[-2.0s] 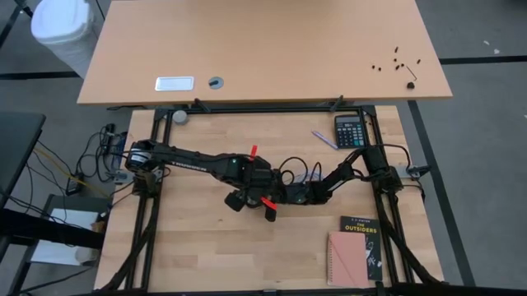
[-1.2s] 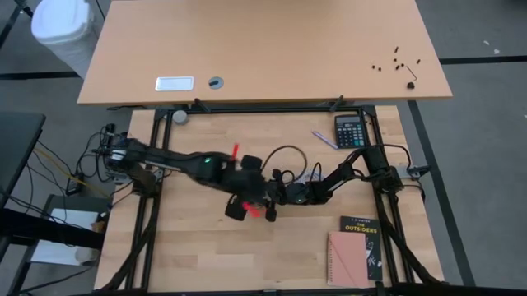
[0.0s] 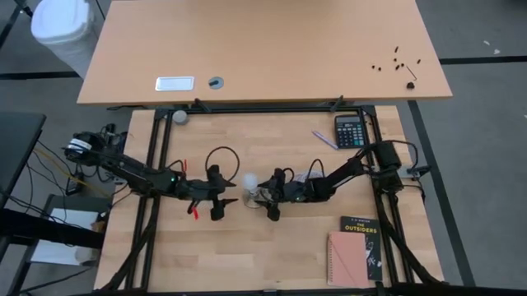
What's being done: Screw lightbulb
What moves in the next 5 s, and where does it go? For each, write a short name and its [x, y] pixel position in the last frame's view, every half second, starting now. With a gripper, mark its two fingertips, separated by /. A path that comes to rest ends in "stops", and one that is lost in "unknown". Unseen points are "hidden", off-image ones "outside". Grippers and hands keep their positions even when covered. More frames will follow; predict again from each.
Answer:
robot's left gripper: [237, 186]/[239, 199] [243, 187]/[246, 200] [248, 186]/[252, 204] [254, 183]/[259, 200] [257, 185]/[260, 196] [260, 194]/[260, 205] [261, 198]/[260, 209] [261, 197]/[260, 208] [261, 196]/[260, 207] stops
robot's right gripper: [254, 200]/[258, 185] [269, 197]/[271, 181] [268, 189]/[271, 172] [267, 189]/[269, 172] [269, 183]/[270, 166] [267, 194]/[265, 177] [266, 199]/[259, 184] [263, 201]/[255, 186] [257, 203]/[251, 187] stops

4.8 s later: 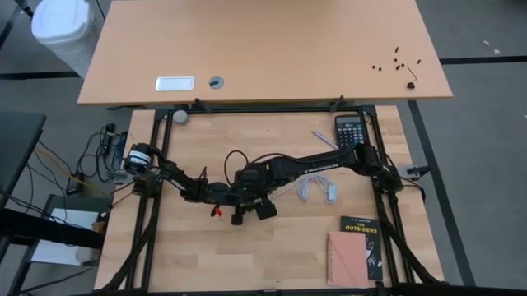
white lightbulb: hidden hidden hidden hidden hidden hidden hidden [268, 201] [300, 219] hidden hidden
robot's left gripper: [261, 195]/[261, 206] [263, 192]/[263, 203] [263, 192]/[263, 203] [262, 191]/[263, 202] [261, 187]/[263, 198] [260, 184]/[262, 194] [259, 185]/[262, 195] [259, 186]/[261, 196] [258, 187]/[260, 197] [260, 181]/[263, 196] [262, 182]/[266, 200]
robot's right gripper: [255, 206]/[251, 190] [257, 203]/[253, 187] [258, 202]/[254, 187] [258, 202]/[254, 188] [256, 201]/[257, 187] [252, 200]/[260, 189] [250, 200]/[259, 189] [256, 203]/[264, 189] [265, 194]/[271, 178] [290, 210]/[297, 194] [307, 222]/[313, 207]

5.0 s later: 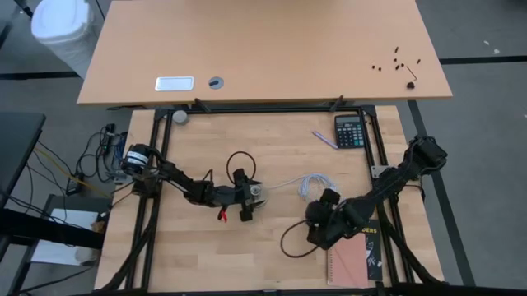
white lightbulb: hidden [316, 224] [316, 223] [313, 222] [300, 209] [289, 196] stops
round lamp base with socket: [256, 196] [256, 196] [256, 196] [258, 199] [259, 202] [259, 205] [259, 204] [259, 204] [263, 204] [267, 204] [275, 202]
robot's left gripper: [262, 182]/[266, 200] [262, 183]/[266, 200] [261, 183]/[265, 200] [262, 184]/[265, 202] [265, 192]/[265, 209] [266, 195]/[265, 209] [257, 192]/[256, 207] [252, 194]/[253, 206] [255, 198]/[255, 203] [260, 209]/[260, 211] [271, 198]/[272, 200]
robot's right gripper: [307, 222]/[313, 207] [310, 229]/[315, 213] [309, 225]/[313, 210] [309, 224]/[313, 212] [294, 216]/[298, 202] [285, 203]/[288, 188] [286, 203]/[288, 188] [284, 200]/[286, 185] stops

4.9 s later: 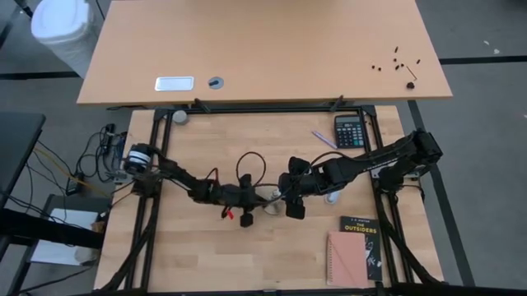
robot's left gripper: [268, 200]/[268, 202] [273, 202]/[273, 204] [275, 199]/[276, 206] [276, 191]/[276, 202] [278, 190]/[277, 201] [276, 192]/[276, 203] [274, 201]/[275, 211] [276, 193]/[277, 208] [280, 188]/[283, 202] [282, 191]/[283, 200] [283, 185]/[285, 196]
robot's right gripper: [282, 198]/[285, 183] [289, 198]/[291, 184] [290, 200]/[292, 186] [288, 202]/[291, 189] [280, 195]/[283, 182] [278, 194]/[281, 180] [277, 197]/[279, 183] [276, 197]/[277, 184] [273, 197]/[274, 183] [272, 197]/[273, 183] [277, 193]/[278, 179]

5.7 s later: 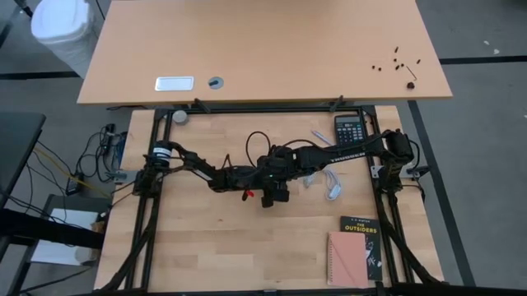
robot's left gripper: [287, 174]/[288, 185] [286, 176]/[287, 188] [274, 176]/[275, 191] [276, 177]/[278, 190] [282, 178]/[283, 189] [282, 179]/[283, 187] [281, 178]/[283, 188] [281, 178]/[283, 188] [281, 178]/[283, 188] [281, 179]/[283, 188] [283, 184]/[283, 194]

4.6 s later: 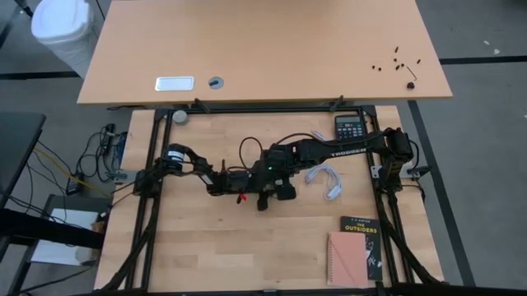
round lamp base with socket: [279, 186] [277, 189] [276, 191] [276, 191] [276, 191] [276, 191] [276, 191] [276, 195] [275, 200] [274, 205] [273, 210]
robot's left gripper: [282, 180]/[283, 189] [283, 184]/[283, 194] [283, 185]/[283, 195] [282, 185]/[283, 195] [282, 185]/[283, 195] [282, 185]/[283, 195] [282, 184]/[282, 194] [282, 184]/[283, 194] [283, 194]/[281, 204] [281, 204]/[277, 213] [279, 209]/[274, 218]
robot's right gripper: [275, 188]/[272, 170] [280, 188]/[274, 170] [278, 191]/[271, 175] [279, 192]/[272, 177] [277, 193]/[272, 177] [278, 192]/[274, 177] [277, 192]/[273, 177] [277, 191]/[274, 178] [278, 196]/[272, 183] [274, 210]/[267, 196] [274, 216]/[267, 203]

